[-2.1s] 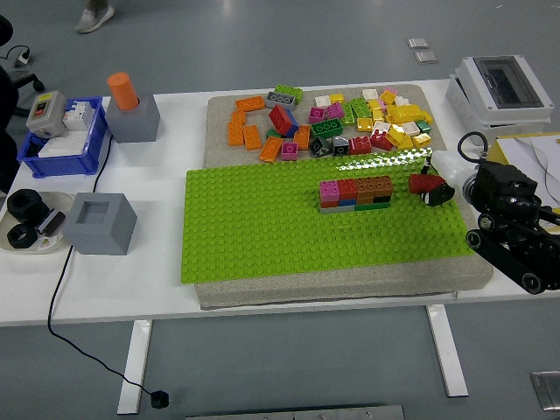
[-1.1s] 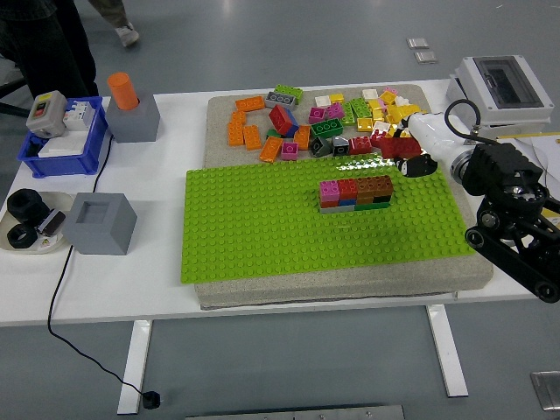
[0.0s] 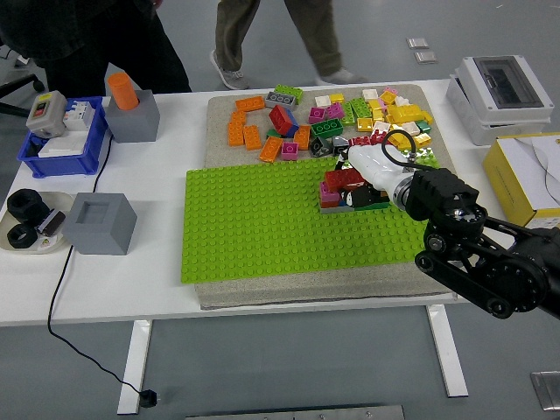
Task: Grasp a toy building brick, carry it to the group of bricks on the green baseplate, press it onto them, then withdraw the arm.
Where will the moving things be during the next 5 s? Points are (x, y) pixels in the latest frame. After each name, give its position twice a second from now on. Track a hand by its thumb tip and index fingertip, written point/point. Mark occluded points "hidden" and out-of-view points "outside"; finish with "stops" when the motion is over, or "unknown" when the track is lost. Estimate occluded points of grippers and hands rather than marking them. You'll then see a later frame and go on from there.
white and black robot hand: (340, 192)/(337, 170) (337, 193)/(335, 171) (335, 192)/(333, 171) (334, 192)/(333, 171) (334, 193)/(333, 172) (334, 194)/(333, 173) (333, 194)/(333, 173) (334, 195)/(333, 173) (336, 195)/(332, 172) (335, 193)/(328, 169) (323, 206)/(324, 164)
human hand on the left: outside outside (227, 25)/(230, 39) (220, 24)/(213, 35) (247, 17)/(244, 27) (257, 24)/(252, 35) (257, 24)/(253, 35) (255, 24)/(251, 35) (250, 23)/(247, 34) (240, 19)/(240, 31) (167, 14)/(169, 24)
human hand on the right: (155, 3)/(157, 9) outside (358, 18)/(362, 24) (401, 140)/(409, 163) (399, 141)/(408, 164) (397, 141)/(407, 164) (397, 141)/(407, 164) (396, 141)/(406, 163) (395, 141)/(405, 163) (396, 142)/(406, 162) (347, 45)/(365, 53)

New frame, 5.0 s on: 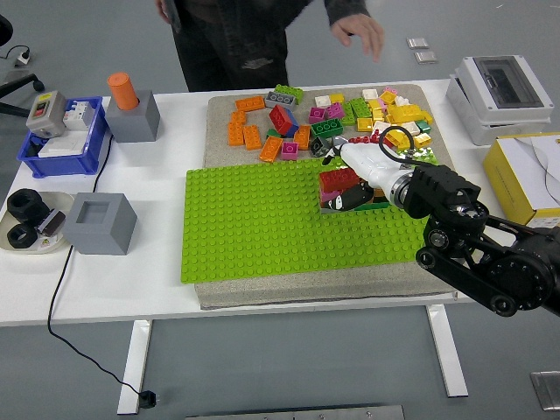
white and black robot hand: (323, 206)/(324, 164) (341, 194)/(333, 146) (339, 200)/(343, 158) (338, 207)/(341, 168) (337, 207)/(343, 171) (338, 205)/(345, 171) (334, 205)/(342, 171) (331, 211)/(339, 177) (331, 212)/(338, 178) (330, 213)/(337, 180) (330, 208)/(338, 176)
human hand on the right: (347, 45)/(365, 53) (122, 71)/(131, 78) outside outside outside outside outside outside outside outside outside

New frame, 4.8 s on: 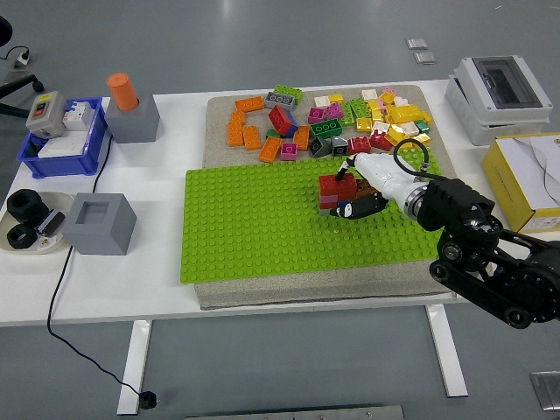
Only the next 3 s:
white and black robot hand: (330, 213)/(337, 180) (331, 201)/(339, 171) (350, 171)/(364, 137) (379, 147)/(398, 118) (417, 133)/(438, 112) (427, 138)/(448, 120) (432, 135)/(453, 115)

